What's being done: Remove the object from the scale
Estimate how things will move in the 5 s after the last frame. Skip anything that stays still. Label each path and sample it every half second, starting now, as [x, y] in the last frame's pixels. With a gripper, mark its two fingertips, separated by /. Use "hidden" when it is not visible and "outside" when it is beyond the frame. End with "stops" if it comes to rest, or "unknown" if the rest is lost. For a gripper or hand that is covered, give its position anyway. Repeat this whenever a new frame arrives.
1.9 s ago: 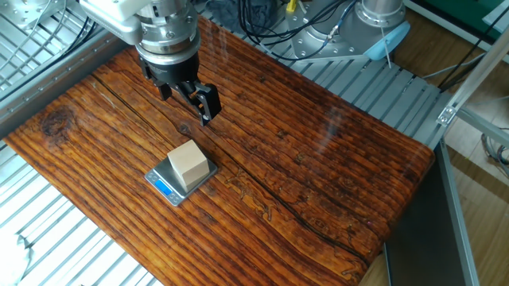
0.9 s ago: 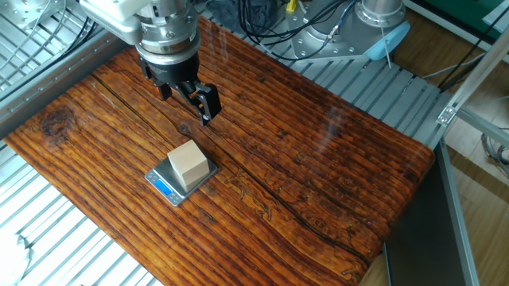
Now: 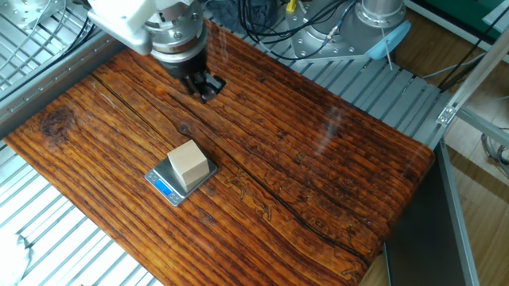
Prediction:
gripper: [199, 94]/[199, 93] [208, 82]/[207, 82] [229, 84]/[228, 84] [198, 115]/[194, 111] [197, 133]/[167, 112] [198, 136]/[169, 116] [200, 146]/[174, 125] [198, 153]/[175, 133] [195, 153]/[173, 134] [190, 147]/[169, 130] [191, 150]/[172, 132]

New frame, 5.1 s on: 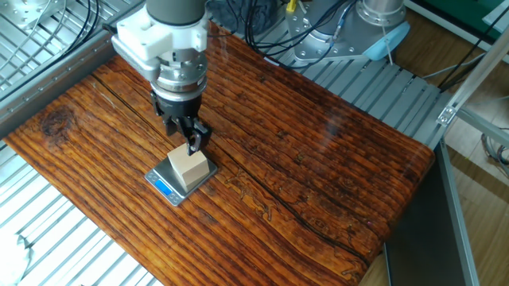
wooden cube: [188, 164] [188, 164] [188, 164] [188, 164] [188, 164] [188, 166] [190, 165] [193, 163] [199, 168] [208, 181] [211, 188]
gripper: [191, 151]/[172, 133] [196, 160]/[174, 136] [193, 166]/[175, 142] [205, 163]/[186, 141] [201, 165]/[183, 144] [197, 169]/[180, 150] [193, 172]/[181, 157] [193, 164]/[186, 156] [202, 168]/[198, 163] [210, 181]/[207, 177] [216, 193]/[206, 180]

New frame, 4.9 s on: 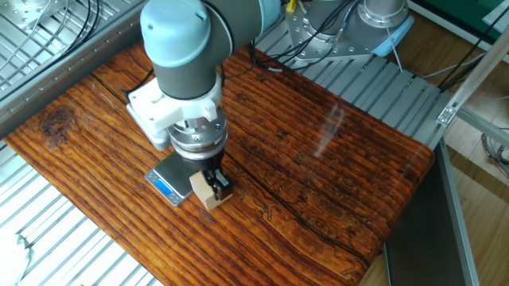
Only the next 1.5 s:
wooden cube: [211, 187] [212, 194] stops
gripper: [214, 190]/[208, 182] [222, 199]/[202, 175] [219, 196]/[202, 176] [197, 171]/[197, 171]

